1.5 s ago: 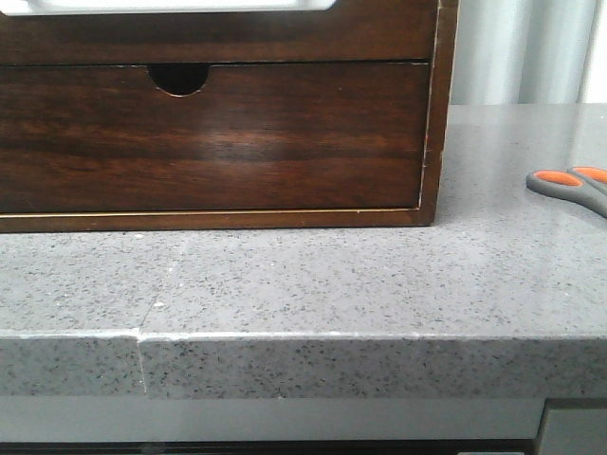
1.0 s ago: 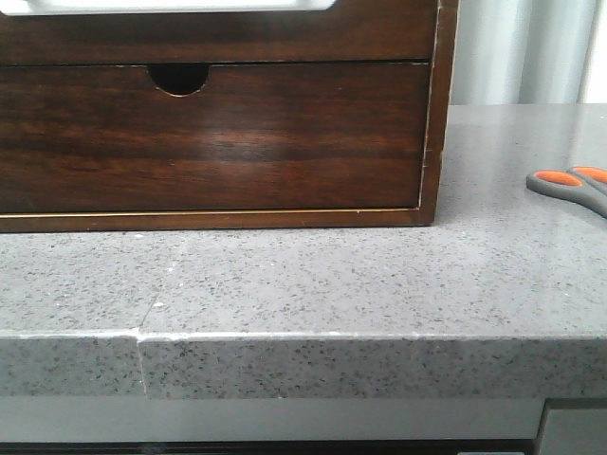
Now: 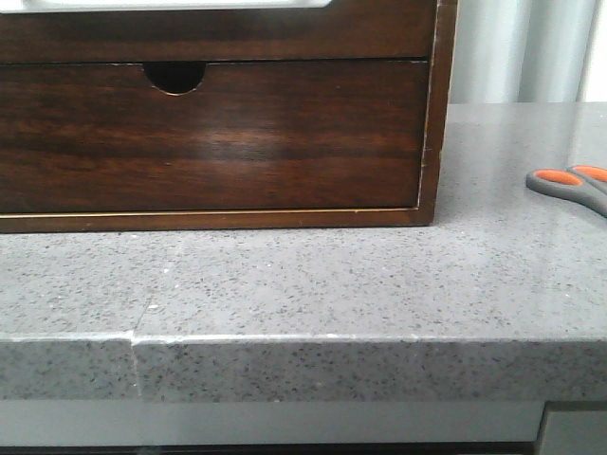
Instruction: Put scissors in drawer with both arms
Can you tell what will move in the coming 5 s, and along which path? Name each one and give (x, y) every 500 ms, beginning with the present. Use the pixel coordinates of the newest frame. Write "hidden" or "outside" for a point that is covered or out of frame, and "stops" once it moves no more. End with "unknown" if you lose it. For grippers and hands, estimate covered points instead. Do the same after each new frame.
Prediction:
wooden drawer with white handle: (212, 28) (216, 29) (219, 29) (220, 29) (220, 29) (228, 30) (239, 32) (244, 31) (247, 29) (257, 33) (266, 39)

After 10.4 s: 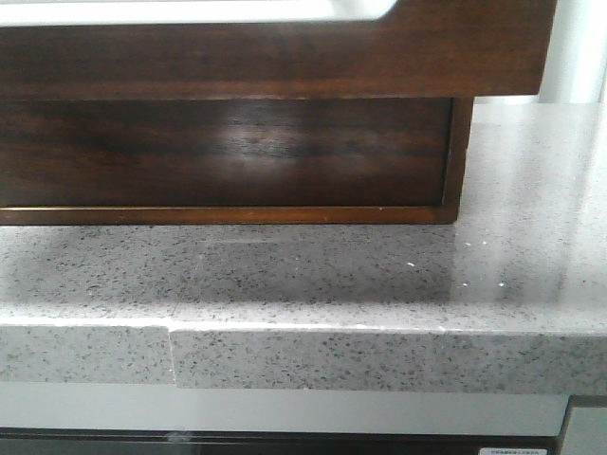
wooden drawer with white handle: (271, 48) (271, 48) (271, 48) (271, 48) (271, 48) (271, 48) (272, 50) (282, 48) (293, 47) (303, 45) (302, 46)

